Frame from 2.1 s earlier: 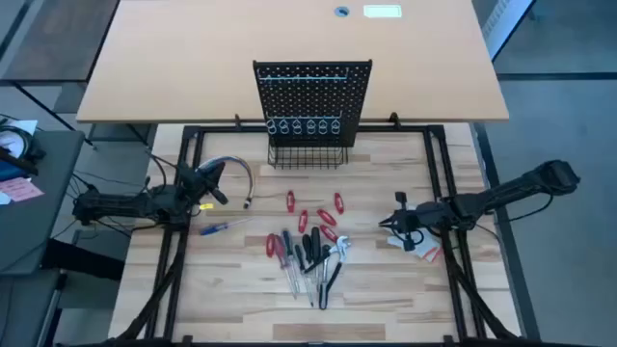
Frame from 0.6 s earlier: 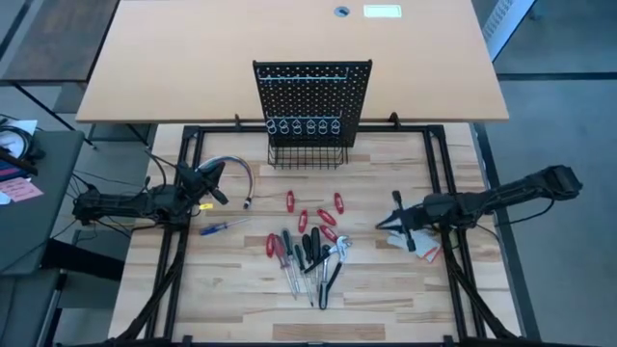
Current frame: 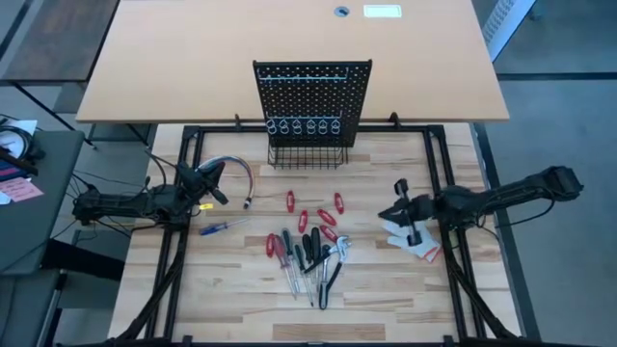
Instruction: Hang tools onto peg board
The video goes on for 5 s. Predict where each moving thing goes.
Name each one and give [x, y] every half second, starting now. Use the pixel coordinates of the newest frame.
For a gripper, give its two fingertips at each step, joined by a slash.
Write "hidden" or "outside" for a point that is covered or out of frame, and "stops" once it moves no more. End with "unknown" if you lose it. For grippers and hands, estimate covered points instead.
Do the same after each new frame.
robot's left gripper: [225, 164]/[225, 164] [225, 164]/[225, 164] [225, 164]/[225, 164] [225, 164]/[225, 164] [225, 164]/[225, 164] [225, 165]/[225, 165] [246, 195]/[246, 195] [275, 229]/[275, 229] [283, 231]/[283, 231] [281, 225]/[281, 225] [281, 224]/[281, 224]
robot's right gripper: [379, 215]/[378, 213] [359, 201]/[359, 199] [336, 210]/[335, 203] [341, 242]/[337, 226] [353, 262]/[350, 246] [342, 265]/[336, 249] [343, 283]/[339, 267] [336, 284]/[337, 278] [326, 287]/[333, 274] [318, 271]/[330, 261] [319, 282]/[332, 271]

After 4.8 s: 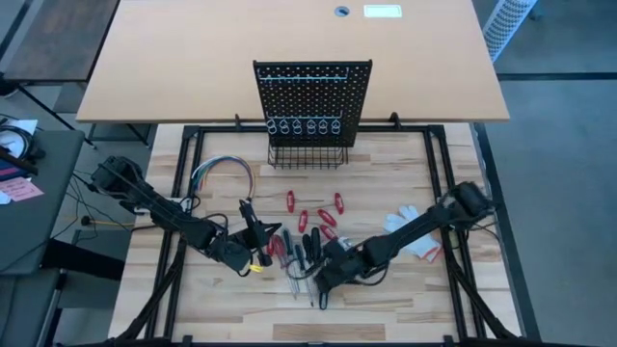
ratchet wrench: [324, 278] [331, 278] [348, 279] [363, 302] [349, 270] [324, 203] [321, 182] [317, 160] [316, 156] [315, 157] [312, 159]
red screwdriver: [284, 263] [284, 263] [277, 267] [273, 269] stops
short black screwdriver: [308, 255] [306, 255] [299, 256] stops
red T-handle hex key: [328, 234] [325, 234] [318, 234] stops
robot's right gripper: [318, 280]/[330, 271] [331, 278]/[340, 269] [350, 278]/[351, 276] [367, 311]/[368, 309] [329, 282]/[328, 280] [313, 190]/[313, 188] [310, 158]/[311, 155] [310, 157]/[310, 154] [310, 156]/[310, 153] [310, 157]/[310, 152] [311, 162]/[310, 152]

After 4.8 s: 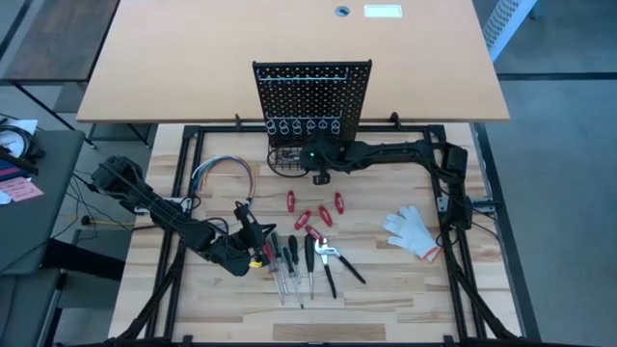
robot's left gripper: [276, 226]/[276, 226] [276, 226]/[276, 226] [275, 226]/[275, 226] [275, 225]/[275, 225] [275, 224]/[275, 224] [275, 224]/[275, 224] [275, 224]/[275, 224] [274, 220]/[274, 220] [271, 219]/[271, 219] [269, 218]/[269, 218] [253, 240]/[253, 240]
robot's right gripper: [310, 159]/[310, 150] [313, 164]/[312, 153] [319, 171]/[317, 160] [319, 170]/[316, 160] [317, 177]/[314, 163] [320, 184]/[318, 173] [325, 189]/[325, 183] [316, 178]/[316, 178] [313, 167]/[313, 167] [296, 176]/[296, 176] [290, 166]/[290, 166]

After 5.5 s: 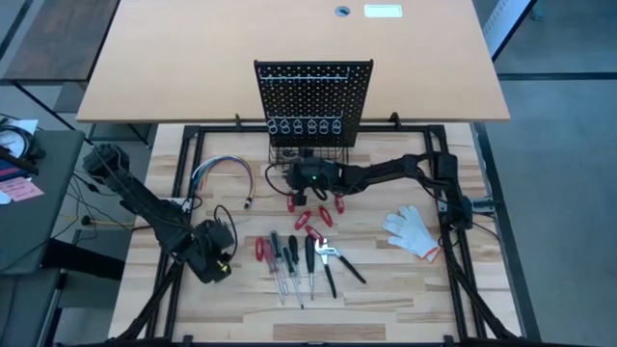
blue screwdriver: [223, 227] [223, 227] [225, 227] hidden [273, 245] [275, 243] [276, 242] [276, 241] [264, 228] [258, 222] [268, 229]
robot's left gripper: [227, 245]/[230, 254] [212, 220]/[218, 228] [214, 222]/[217, 229] [250, 230]/[251, 234] [259, 233]/[260, 237] [260, 233]/[261, 237] [260, 233]/[262, 237] [261, 235]/[261, 235] [250, 222]/[254, 228] [250, 219]/[256, 229] [256, 223]/[257, 227]
robot's right gripper: [282, 176]/[283, 172] [297, 217]/[294, 206] [321, 248]/[317, 238] [302, 248]/[300, 238] [289, 242]/[284, 233] [277, 225]/[275, 222] [281, 224]/[279, 222] [286, 229]/[281, 221] [304, 226]/[300, 216] [317, 231]/[316, 220] [296, 235]/[293, 221]

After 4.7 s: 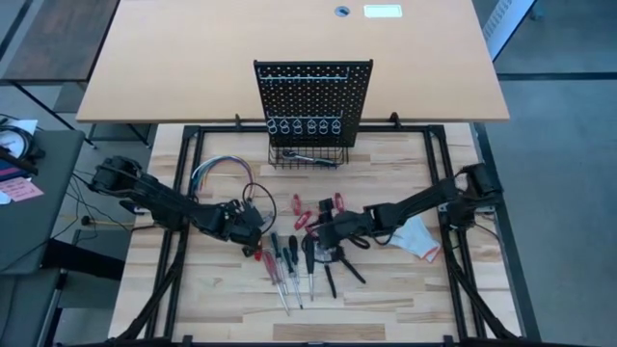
blue screwdriver: [259, 223] [275, 234] [279, 235] [281, 235] [307, 199] [336, 121] [337, 83] [336, 75] stops
robot's left gripper: [253, 224]/[255, 228] [261, 225]/[263, 229] [264, 227]/[266, 231] [264, 226]/[266, 231] [260, 203]/[267, 216] [279, 214]/[286, 228] stops
robot's right gripper: [308, 237]/[306, 226] [293, 226]/[290, 213] [298, 213]/[297, 208] [301, 214]/[301, 214] [323, 201]/[323, 201] [334, 131]/[334, 131] [326, 102]/[326, 102] [330, 92]/[330, 92] [325, 97]/[326, 96] [324, 111]/[333, 102] [348, 140]/[356, 129]

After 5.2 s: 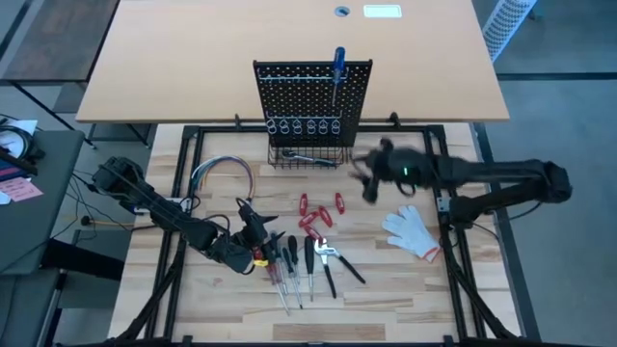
black-handled pliers: [335, 264] [335, 264] [335, 264] [341, 261] [358, 248] [361, 239] [362, 239] [361, 239] [360, 240] [357, 241] [361, 232]
robot's left gripper: [279, 217]/[286, 231] [298, 249]/[298, 263] [321, 275]/[320, 276] [342, 270]/[342, 270] [360, 253]/[360, 253] [341, 239]/[341, 239] [308, 236]/[308, 236] [304, 237]/[304, 237] [304, 237]/[304, 237] [300, 231]/[300, 231] [281, 224]/[281, 224]
robot's right gripper: [349, 176]/[353, 163] [353, 274]/[353, 261] [361, 255]/[365, 250] [355, 266]/[357, 263] [370, 253]/[371, 249] [364, 263]/[371, 247] [361, 251]/[375, 240] [362, 253]/[378, 241] [363, 257]/[376, 244] [369, 250]/[376, 242] [364, 225]/[367, 220]

